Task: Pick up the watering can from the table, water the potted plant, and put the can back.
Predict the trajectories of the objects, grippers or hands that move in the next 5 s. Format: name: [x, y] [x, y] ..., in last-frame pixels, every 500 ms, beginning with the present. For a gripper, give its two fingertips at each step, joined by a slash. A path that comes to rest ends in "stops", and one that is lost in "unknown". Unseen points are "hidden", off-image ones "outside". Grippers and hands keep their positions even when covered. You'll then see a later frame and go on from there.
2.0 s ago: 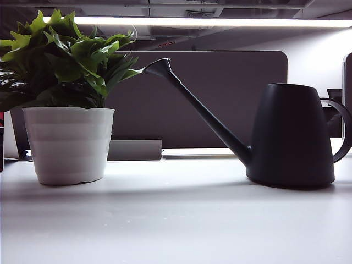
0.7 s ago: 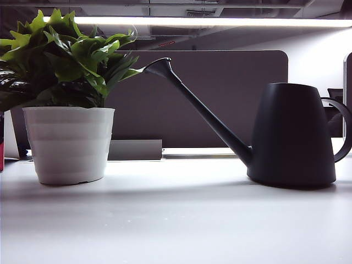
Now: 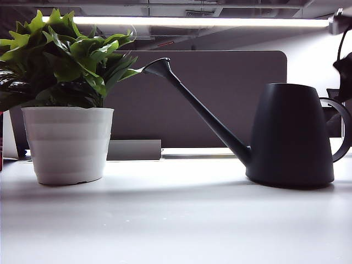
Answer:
black watering can: [281, 132] [280, 132] [273, 131] [272, 130] [273, 129] [262, 127] [258, 125] [254, 111] [254, 90] [252, 60] [247, 28]
robot's right gripper: [335, 97]/outside [323, 140]/outside [312, 124]/[340, 111] [311, 112]/[332, 103] [322, 114]/[324, 113] [301, 104]/[303, 103] [303, 105]/[305, 104] [302, 85]/[304, 84] [306, 64]/[308, 63] [301, 22]/[303, 21] outside

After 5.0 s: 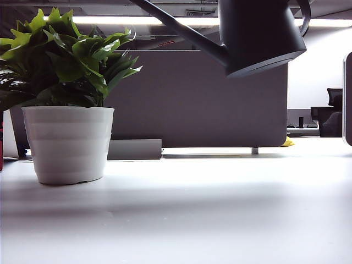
black watering can: [247, 27] [229, 30] [222, 33] [213, 31] [210, 38] [209, 41] [211, 43] [211, 44] [217, 38] [233, 25] [235, 22]
robot's left gripper: outside outside outside [7, 1]/[7, 1] [4, 5]/[4, 5] [4, 5]/[4, 5] [4, 6]/[4, 6] outside outside outside outside

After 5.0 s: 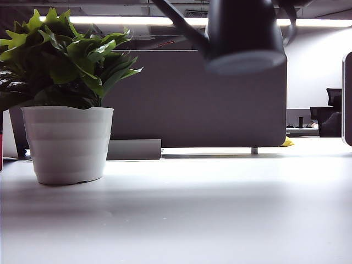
black watering can: [234, 20] [242, 81] [247, 122] [243, 127] stops
robot's left gripper: outside outside outside outside outside outside outside [2, 108]/[2, 108] [6, 106]/[6, 106] outside outside
robot's right gripper: outside [297, 63]/[299, 63] [294, 106]/[296, 106] [284, 102]/[296, 98] [311, 75]/[313, 74] outside outside outside outside outside outside

